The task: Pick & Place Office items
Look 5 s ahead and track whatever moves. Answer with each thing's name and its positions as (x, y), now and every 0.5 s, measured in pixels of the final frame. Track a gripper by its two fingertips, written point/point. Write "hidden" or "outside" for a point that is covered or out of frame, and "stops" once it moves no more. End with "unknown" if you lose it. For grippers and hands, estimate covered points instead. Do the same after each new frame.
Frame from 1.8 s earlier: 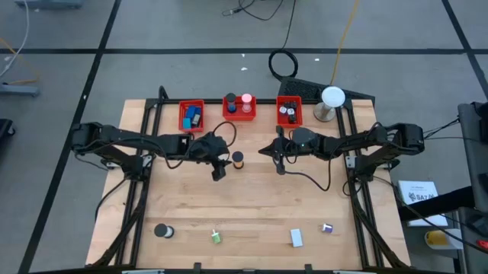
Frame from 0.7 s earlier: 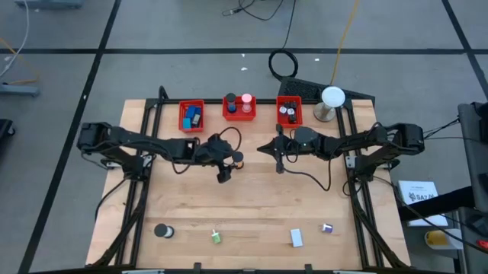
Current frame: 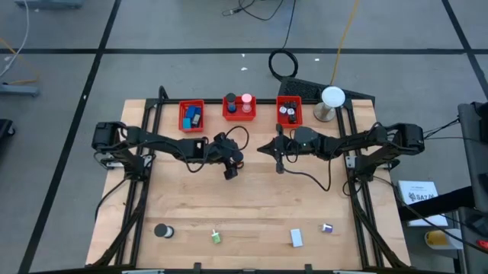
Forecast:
orange bottle with dark cap: (238, 160) (236, 148) (233, 114) hidden hidden hidden hidden hidden hidden hidden (236, 109)
robot's left gripper: (238, 149)/(242, 162) (236, 138)/(240, 147) (233, 98)/(238, 106) (235, 95)/(241, 102) (236, 99)/(241, 106) (236, 100)/(241, 107) (236, 101)/(241, 107) (235, 100)/(240, 107) (235, 100)/(241, 108) (233, 96)/(239, 105) (236, 99)/(239, 105)

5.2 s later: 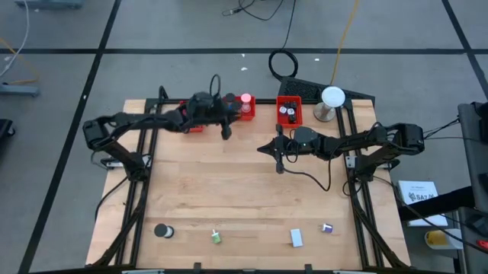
robot's left gripper: (240, 112)/(241, 115) (238, 138)/(238, 138) (237, 147)/(237, 147) stops
robot's right gripper: (257, 149)/(257, 149) (257, 149)/(257, 149) (262, 146)/(262, 146) (272, 151)/(272, 151) (274, 154)/(274, 154) (282, 173)/(283, 173) (290, 194)/(291, 191) (290, 208)/(291, 203) (293, 217)/(293, 216) (296, 230)/(298, 226) (289, 238)/(297, 230)

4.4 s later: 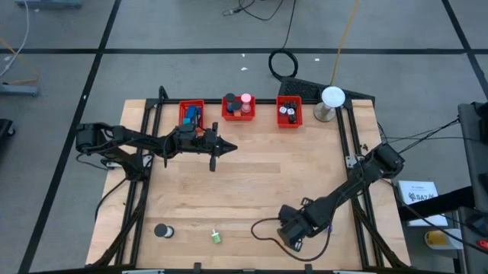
light blue eraser: hidden hidden hidden (296, 237) (296, 240) hidden hidden hidden (252, 173) stops
robot's right gripper: (297, 227)/(298, 225) (288, 237)/(295, 229) (293, 243)/(303, 235) (290, 240)/(300, 233) (289, 237)/(296, 231) (285, 207)/(289, 200) (251, 178)/(251, 171) (248, 177)/(246, 168) (255, 169)/(255, 161) (271, 149)/(272, 148) (280, 146)/(280, 146)

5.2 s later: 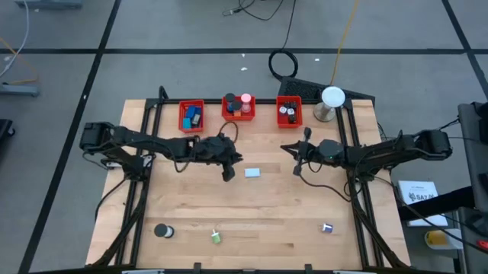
light blue eraser: (252, 173) (252, 173) (250, 169) (249, 164) (207, 117) (193, 115) (193, 117) (192, 119) stops
robot's left gripper: (242, 155)/(242, 158) (250, 163)/(252, 174) (254, 166)/(255, 178) (248, 162)/(249, 168) (205, 120)/(211, 124) (191, 114)/(197, 116) (190, 115)/(199, 119) (216, 128)/(218, 130) (223, 151)/(223, 152) (239, 152)/(240, 153) (245, 158)/(245, 158)
robot's right gripper: (280, 146)/(280, 146) (281, 146)/(281, 146) (281, 146)/(281, 146) (281, 146)/(281, 146) (281, 146)/(281, 146) (281, 146)/(281, 146) (281, 146)/(281, 146) (280, 148)/(280, 148) (300, 172)/(300, 172) (321, 209)/(323, 205) (324, 230)/(330, 217)

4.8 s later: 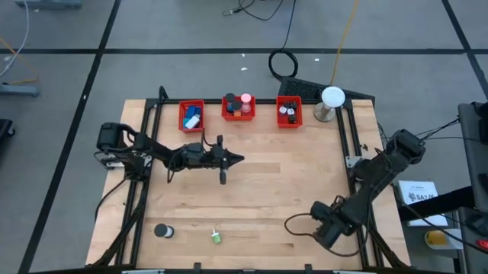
small purple and white cylinder: hidden hidden hidden hidden (277, 171) (270, 161) (269, 161) (269, 161) (269, 161) (269, 161) hidden
robot's left gripper: (245, 158)/(245, 159) (245, 158)/(245, 159) (245, 158)/(245, 159) (245, 158)/(245, 159) (245, 158)/(245, 159) (244, 156)/(244, 156) (244, 156)/(244, 157) (241, 156)/(241, 156) (235, 150)/(235, 150) stops
robot's right gripper: (326, 229)/(332, 218) (325, 231)/(329, 218) (325, 232)/(327, 223) (301, 201)/(304, 196) (273, 167)/(275, 162) (265, 162)/(267, 157) (266, 165)/(269, 157) (271, 163)/(277, 151) (268, 165)/(276, 152) (266, 164)/(273, 153) (267, 159)/(270, 155)

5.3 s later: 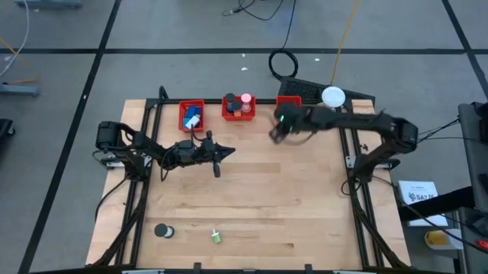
robot's left gripper: (235, 150)/(235, 150) (235, 150)/(235, 150) (235, 150)/(235, 150) (235, 150)/(236, 150) (235, 150)/(236, 150) (235, 148)/(236, 149) (233, 156)/(233, 156) (214, 176)/(215, 176) (170, 207)/(179, 215) (153, 220)/(167, 231) (151, 223)/(166, 233)
robot's right gripper: (277, 129)/(281, 125) (284, 112)/(289, 110) (281, 117)/(286, 115) (280, 116)/(286, 113) (280, 112)/(286, 109) (277, 121)/(278, 121) (279, 145)/(279, 145) stops

